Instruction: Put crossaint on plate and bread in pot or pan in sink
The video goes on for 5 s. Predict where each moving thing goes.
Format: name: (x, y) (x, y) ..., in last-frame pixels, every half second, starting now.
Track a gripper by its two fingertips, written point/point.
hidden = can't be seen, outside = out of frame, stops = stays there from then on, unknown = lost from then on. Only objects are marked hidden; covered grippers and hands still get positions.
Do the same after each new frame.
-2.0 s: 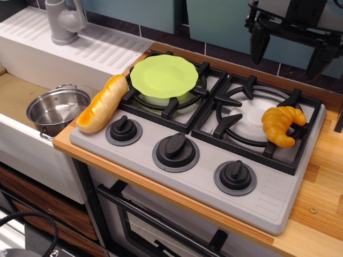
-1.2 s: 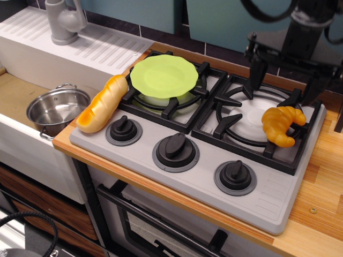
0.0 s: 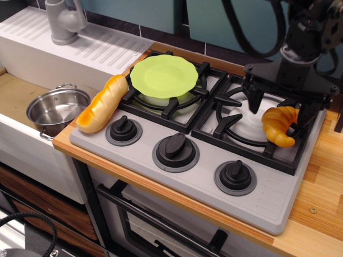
orange toy croissant: (281, 124) (282, 125) (285, 121) (264, 92) (227, 52) (196, 62) (170, 74) (175, 79) (176, 86) stops
black robot gripper: (253, 112)/(301, 127) (252, 127)/(294, 139) (258, 127)/(295, 137) (237, 96)/(273, 107) (200, 55)/(234, 65) (172, 65)/(202, 76) (148, 77)/(176, 88) (151, 80)/(179, 92) (148, 83)/(178, 97) (152, 72)/(186, 89) (155, 59)/(191, 79)

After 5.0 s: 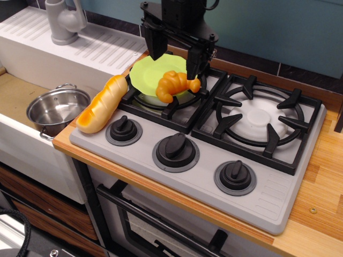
toy bread loaf: (103, 104) (103, 104) (103, 104) (103, 104) (103, 104) (103, 104) (103, 104) (102, 104) (102, 104) (98, 103) (90, 82)
black robot gripper: (155, 59)/(191, 79) (153, 60)/(187, 80) (148, 60)/(182, 82) (125, 66)/(160, 88) (92, 74)/(126, 95) (70, 80)/(105, 99) (69, 93)/(102, 109) (75, 99)/(106, 113) (81, 106)/(110, 117) (80, 106)/(109, 117) (74, 86)/(103, 99)

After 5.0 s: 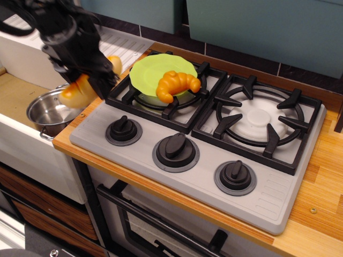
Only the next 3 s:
toy bread loaf: (90, 82) (69, 67) (65, 80) (61, 93) (64, 100) (68, 105) (68, 105)
black robot gripper: (74, 86)/(103, 99) (52, 69)/(80, 83) (49, 82)/(76, 95) (46, 95)/(71, 106) (45, 100)/(72, 112) (42, 100)/(73, 113) (44, 87)/(72, 97)

